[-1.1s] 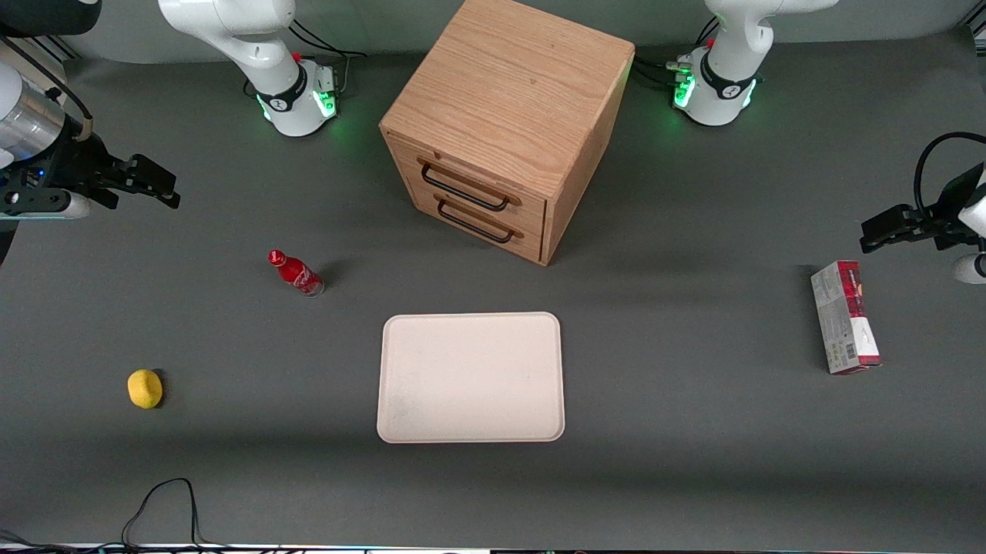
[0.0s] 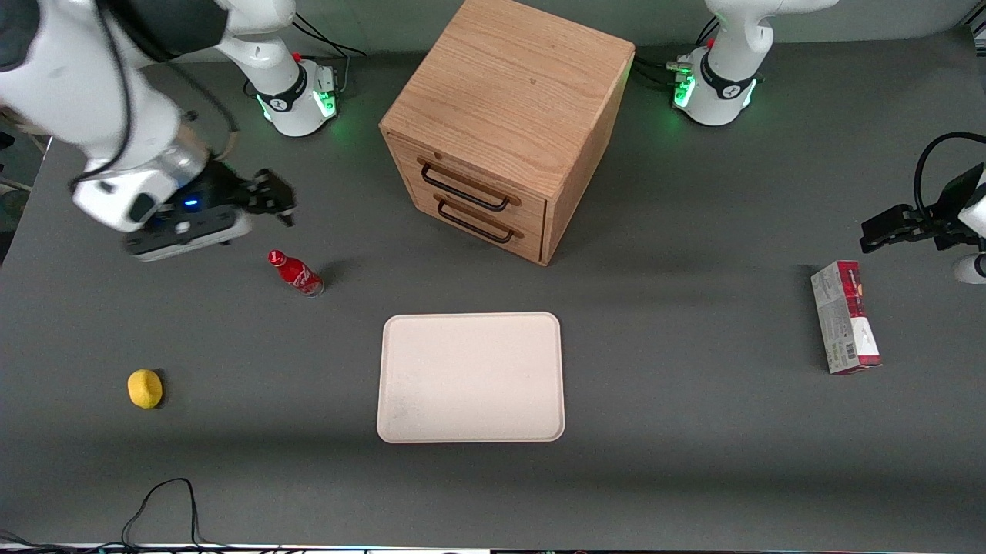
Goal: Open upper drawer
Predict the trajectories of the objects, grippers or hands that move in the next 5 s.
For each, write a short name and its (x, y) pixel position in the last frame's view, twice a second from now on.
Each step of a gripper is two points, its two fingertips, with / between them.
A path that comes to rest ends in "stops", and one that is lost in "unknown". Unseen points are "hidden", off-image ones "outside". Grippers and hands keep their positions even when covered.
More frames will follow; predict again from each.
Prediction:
wooden upper drawer with black handle: (498, 123) (498, 123) (498, 123) (498, 123) (498, 123) (498, 123) (498, 123) (483, 150) (462, 191) (446, 222) (433, 246)
gripper: (231, 239)/(290, 221) (365, 189)/(410, 152) (409, 218)/(433, 171) (425, 219)/(446, 173) (439, 228)/(459, 183) (443, 234)/(464, 191) (444, 239)/(464, 195) (430, 270)/(450, 227) (393, 312)/(417, 269) (360, 354)/(389, 311) (336, 372)/(370, 329)

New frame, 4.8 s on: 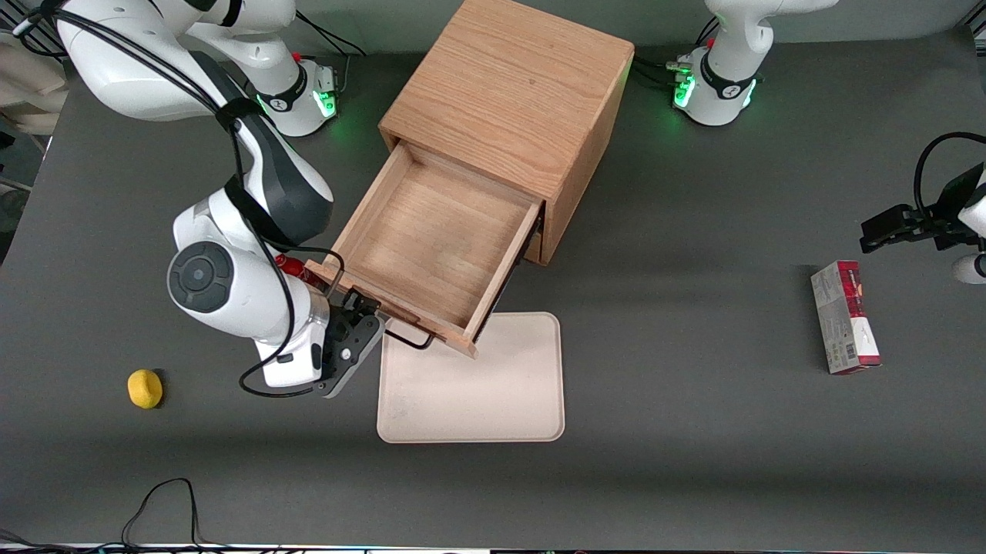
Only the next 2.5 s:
gripper: (343, 367)/(375, 324) (309, 380)/(349, 335) (163, 314)/(218, 291) (117, 231)/(174, 225) (107, 220)/(167, 214) (119, 219)/(176, 216)

